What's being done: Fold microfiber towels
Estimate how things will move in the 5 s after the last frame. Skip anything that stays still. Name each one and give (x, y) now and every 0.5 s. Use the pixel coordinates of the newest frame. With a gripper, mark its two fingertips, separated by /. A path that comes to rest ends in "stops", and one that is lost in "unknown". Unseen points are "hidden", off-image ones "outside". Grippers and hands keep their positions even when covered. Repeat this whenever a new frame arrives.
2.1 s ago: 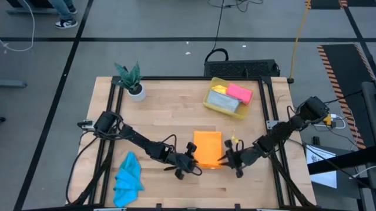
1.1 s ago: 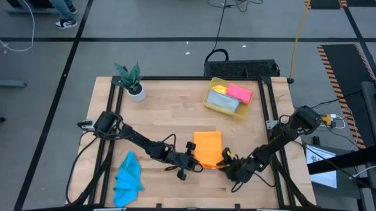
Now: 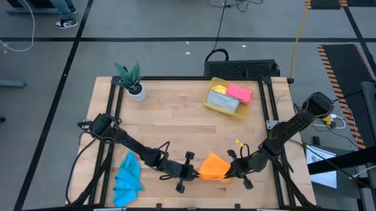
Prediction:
orange microfiber towel: (214, 168) (217, 167) (216, 168) (218, 169) (220, 166) (222, 165) (222, 164) (225, 165) (228, 166) (233, 167) (234, 167)
robot's left gripper: (201, 175)/(201, 176) (207, 165)/(206, 165) (203, 174)/(203, 175) (207, 170)/(207, 170) (210, 162)/(210, 163) (212, 156)/(212, 158) (213, 152)/(212, 158) (211, 161)/(209, 167) stops
robot's right gripper: (224, 178)/(224, 178) (226, 175)/(226, 175) (224, 175)/(224, 175) (228, 183)/(228, 183) (228, 180)/(228, 179) (228, 175)/(229, 175) (229, 172)/(229, 172) (231, 172)/(231, 172) (237, 174)/(237, 174) (245, 169)/(245, 168) (250, 166)/(252, 164)

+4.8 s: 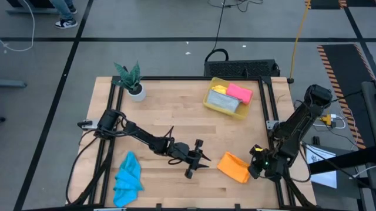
orange microfiber towel: (234, 167) (234, 167) (233, 166) (233, 165) (233, 165) (231, 164) (220, 162) (217, 162) (217, 161) (217, 160) (217, 157)
robot's left gripper: (211, 161)/(209, 167) (213, 163)/(211, 168) (214, 159)/(212, 165) (213, 160)/(212, 165) (213, 160)/(212, 165) (213, 160)/(212, 165) (214, 166)/(213, 171) (213, 154)/(212, 160) (209, 150)/(209, 156) (213, 154)/(213, 159) (208, 146)/(209, 151)
robot's right gripper: (248, 168)/(250, 166) (238, 176)/(238, 175) (226, 159)/(226, 159) (227, 156)/(227, 156) (225, 158)/(225, 158) (232, 159)/(232, 159) (215, 160)/(215, 160) (219, 166)/(219, 166) (226, 163)/(226, 163) (220, 166)/(220, 166) (226, 162)/(226, 162)

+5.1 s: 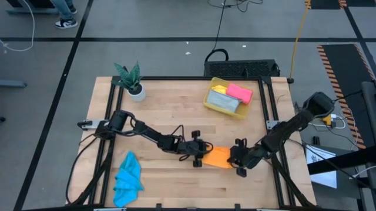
orange microfiber towel: (217, 157) (217, 156) (217, 156) (217, 155) (216, 156) (214, 155) (225, 92) (225, 89) (229, 76) (226, 83) (224, 84)
robot's left gripper: (209, 146)/(209, 151) (209, 146)/(210, 152) (208, 146)/(209, 151) (208, 145)/(209, 150) (205, 144)/(205, 149) (181, 137)/(183, 142) (175, 141)/(177, 146) stops
robot's right gripper: (227, 161)/(227, 161) (216, 174)/(215, 170) (214, 170)/(213, 163) (214, 164)/(213, 158) (216, 164)/(216, 164) (214, 150)/(214, 150) (224, 88)/(224, 88) (224, 93)/(224, 93) (227, 79)/(227, 79) (223, 88)/(223, 87) (220, 91)/(220, 91)

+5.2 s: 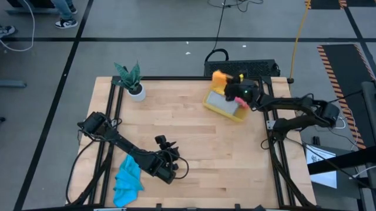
orange microfiber towel: (224, 81) (225, 85) (225, 88) (224, 89) (223, 91) (222, 92) (222, 92) stops
robot's right gripper: (225, 79)/(225, 78) (224, 88)/(224, 87) (220, 95)/(220, 95) (223, 88)/(223, 88) (220, 95)/(221, 94) (218, 97)/(220, 94) (221, 92)/(223, 88) (230, 93)/(230, 93) (231, 89)/(231, 89) (226, 97)/(226, 97) (226, 94)/(226, 94)

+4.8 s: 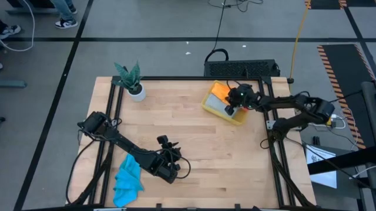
robot's left gripper: (178, 142)/(180, 146) (178, 142)/(180, 146) (178, 142)/(180, 147) (179, 141)/(180, 146) (179, 141)/(180, 146) (179, 141)/(181, 146) (179, 141)/(181, 146) (179, 141)/(181, 146) (179, 141)/(181, 146) (178, 155)/(178, 160) (135, 169)/(137, 174)
robot's right gripper: (225, 98)/(225, 98) (223, 88)/(223, 88) (215, 93)/(215, 93) (216, 94)/(216, 94) (227, 92)/(227, 92) (229, 90)/(229, 90) (236, 97)/(236, 97) (237, 95)/(237, 95) (228, 104)/(228, 104) (226, 133)/(226, 133) (224, 138)/(224, 138)

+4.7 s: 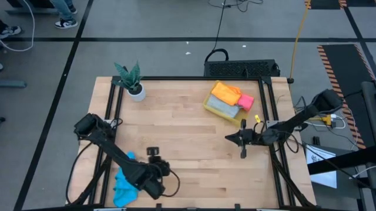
blue microfiber towel: (128, 180) (129, 180) (131, 180) (175, 164) (210, 151) (206, 150) (202, 150) (199, 150) stops
robot's left gripper: (165, 158)/(165, 164) (128, 179)/(129, 185) (143, 179)/(143, 180) (175, 164)/(175, 165) (188, 140)/(188, 140) (179, 139)/(179, 139) (171, 154)/(171, 155) (168, 159)/(168, 160) stops
robot's right gripper: (225, 137)/(225, 137) (224, 138)/(224, 138) (224, 138)/(224, 138) (225, 143)/(225, 143) (226, 145)/(226, 145) (222, 155)/(222, 154) (220, 163)/(220, 158) (219, 161)/(219, 155) (219, 161)/(219, 155) (219, 162)/(219, 157) (219, 164)/(218, 161)

